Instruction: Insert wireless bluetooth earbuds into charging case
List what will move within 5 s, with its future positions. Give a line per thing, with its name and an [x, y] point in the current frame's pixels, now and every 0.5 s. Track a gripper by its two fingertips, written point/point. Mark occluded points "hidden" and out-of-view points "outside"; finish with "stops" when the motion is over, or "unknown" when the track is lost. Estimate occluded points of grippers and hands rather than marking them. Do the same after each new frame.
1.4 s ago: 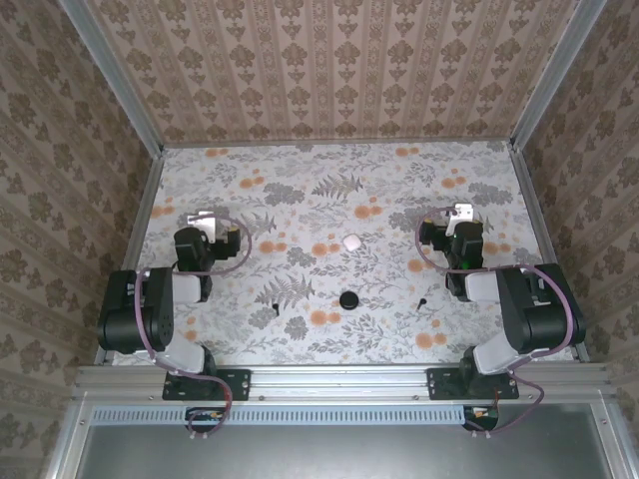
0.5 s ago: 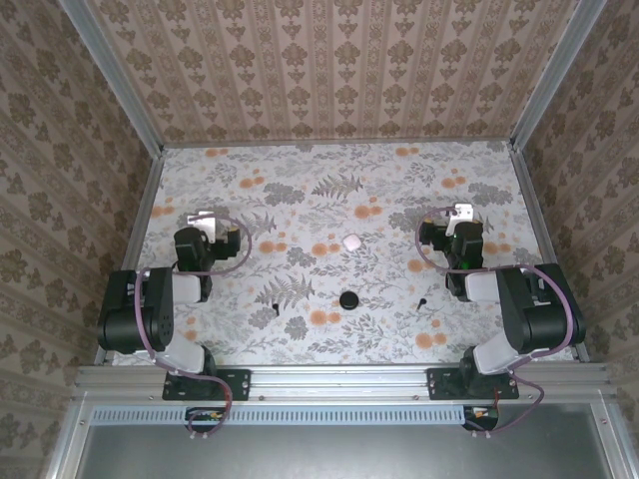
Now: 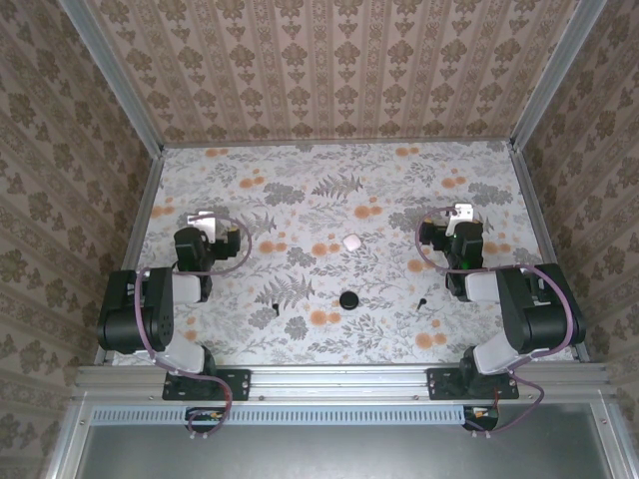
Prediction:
robot's left gripper: [199, 228]/[233, 228] [199, 228]/[232, 228] [178, 205]/[213, 199] [200, 225]/[230, 215] [238, 242]/[263, 235] [247, 240]/[269, 234] [250, 234]/[270, 228] [254, 217]/[272, 212] [297, 219]/[311, 220] [313, 233]/[324, 233] [319, 232]/[320, 232]
robot's right gripper: [428, 218]/[463, 219] [428, 219]/[462, 219] [424, 186]/[456, 189] [351, 237]/[379, 230] [337, 246]/[361, 237] [341, 252]/[365, 242] [342, 248]/[356, 241] [336, 235]/[347, 226] [314, 237]/[322, 224] [311, 242]/[319, 227] [310, 243]/[324, 220]

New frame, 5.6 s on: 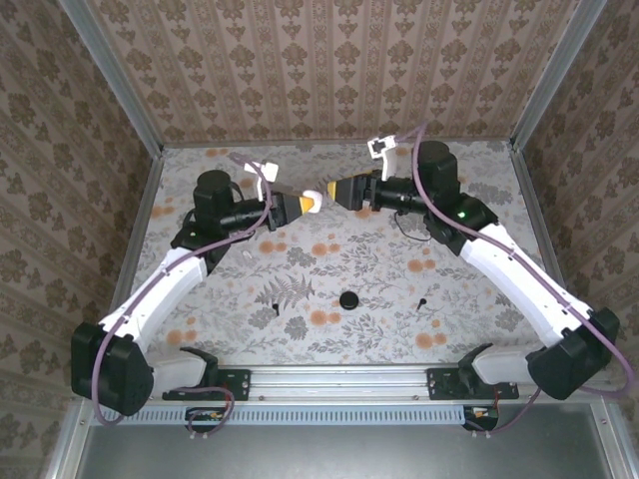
white charging case: [312, 202] [313, 189] [323, 195] [322, 194] [321, 193] [321, 192] [321, 190] [314, 190] [304, 192] [287, 194] [249, 209]
robot's left gripper: [311, 200]/[312, 201] [312, 187]/[313, 187] [322, 191]/[323, 191] [321, 189]/[321, 189] [309, 194]/[315, 194] [317, 198]/[323, 203] [321, 194]/[325, 198] [322, 197]/[323, 197] [317, 204]/[318, 204] [290, 201]/[290, 202] [246, 219]/[247, 220]
robot's right gripper: [328, 186]/[343, 180] [319, 180]/[323, 181] [316, 180]/[319, 182] [319, 182]/[320, 183] [319, 184]/[321, 184] [322, 179]/[324, 178] [320, 181]/[321, 180] [320, 181]/[322, 180] [329, 177]/[333, 177] [332, 180]/[339, 182] [298, 211]/[310, 213]

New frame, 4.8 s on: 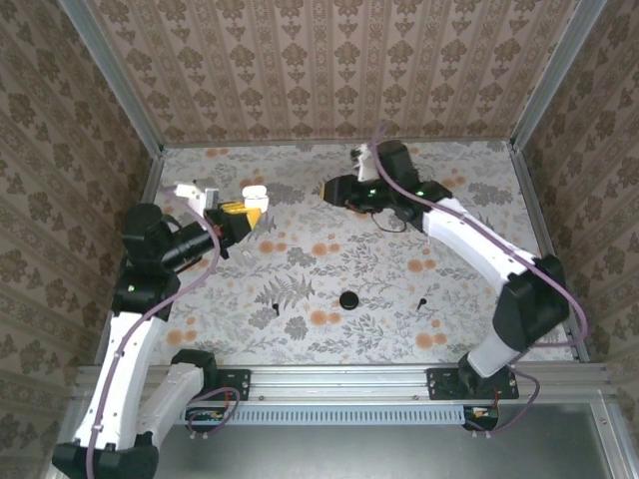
white charging case: [256, 199] [236, 228] [224, 241] [225, 242] [225, 245] [229, 247] [261, 242] [293, 236] [321, 232] [314, 235] [309, 238]
white earbud: [247, 253] [247, 253] [247, 253] hidden hidden hidden hidden hidden hidden [364, 256] [366, 256]
robot's left gripper: [256, 207]/[257, 208] [236, 236]/[237, 237] [224, 248]/[226, 248] [225, 250]/[226, 251] [225, 253]/[227, 254] [227, 255]/[229, 256] [241, 249]/[242, 250] [297, 251]/[299, 251] [320, 238]/[322, 238] [314, 242]/[316, 243] [305, 243]/[306, 244]
robot's right gripper: [320, 193]/[331, 196] [265, 227]/[276, 227] [242, 243]/[252, 241] [244, 253]/[254, 250] [241, 254]/[250, 251] [251, 254]/[253, 253] [298, 250]/[300, 250] [358, 257]/[362, 257] [363, 251]/[379, 251] [348, 244]/[362, 240] [346, 255]/[361, 247]

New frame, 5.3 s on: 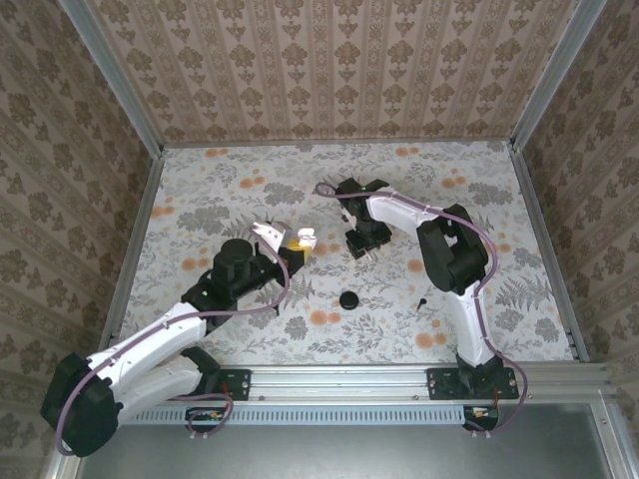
white charging case: [307, 239] [313, 241] [321, 242] [327, 243] [326, 243] [327, 242] [331, 241] [334, 232] [336, 219] stops
white earbud: [367, 255] [369, 255] [372, 255] [374, 256] [374, 256] [376, 256] [377, 254] hidden [349, 204] [335, 207] [333, 209]
robot's left gripper: [305, 245]/[307, 246] [308, 247]/[309, 248] [324, 248]/[325, 249] [325, 249]/[327, 250] [324, 248]/[325, 249] [325, 249]/[326, 250] [332, 248]/[333, 249] [331, 238]/[333, 240] [335, 224]/[336, 226] stops
robot's right gripper: [359, 254]/[374, 246] [365, 252]/[381, 248] [366, 245]/[383, 244] [362, 251]/[377, 248] [364, 257]/[375, 255] [369, 256]/[373, 255] [371, 241]/[373, 241] [379, 206]/[380, 206] [345, 206]/[345, 205] [334, 209]/[335, 208] [331, 212]/[332, 211]

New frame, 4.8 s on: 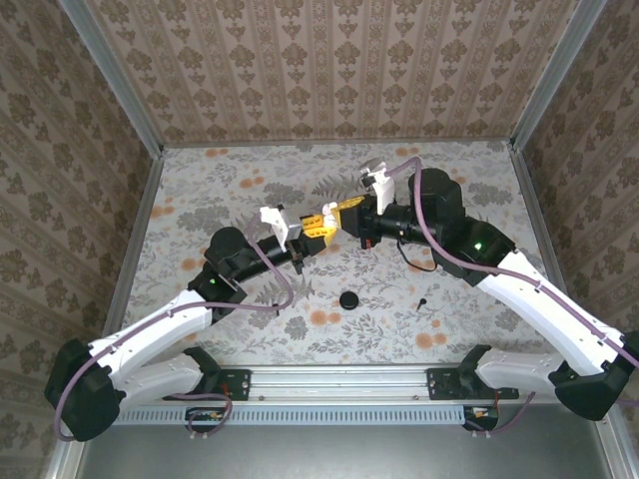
white earbud: [333, 208] [332, 210] [331, 213] [331, 214] [331, 215] [330, 217] [326, 219] stops
white earbud: hidden hidden hidden hidden hidden hidden [428, 239] [428, 239] [428, 239] [426, 239] [409, 251]
robot's right gripper: [332, 210]/[333, 209] [331, 214]/[332, 213] [329, 216]/[333, 212] [328, 217]/[334, 210] [333, 208]/[342, 201] [336, 209]/[346, 204] [398, 198]/[413, 200] [427, 217]/[445, 224] [419, 234]/[436, 242] [415, 234]/[425, 237] [403, 245]/[409, 246]

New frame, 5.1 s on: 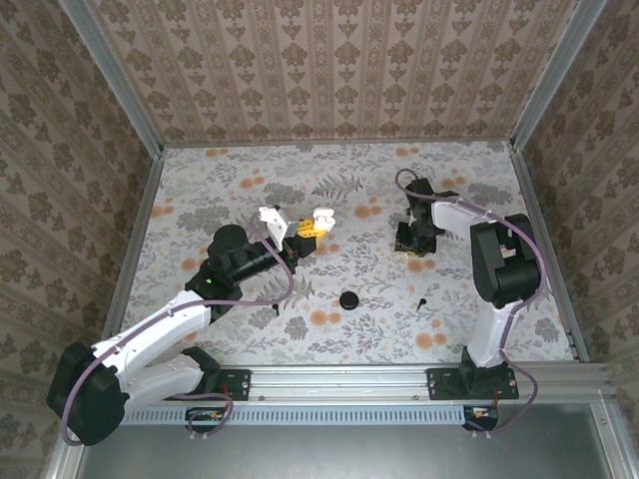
robot's right gripper: [399, 251]/[406, 252] [377, 262]/[389, 266] [389, 242]/[402, 247] [391, 251]/[405, 255] [392, 252]/[403, 254] [390, 255]/[399, 257] [389, 251]/[397, 252] [387, 253]/[399, 254] [390, 256]/[396, 256] [394, 248]/[397, 248] [382, 213]/[384, 214]

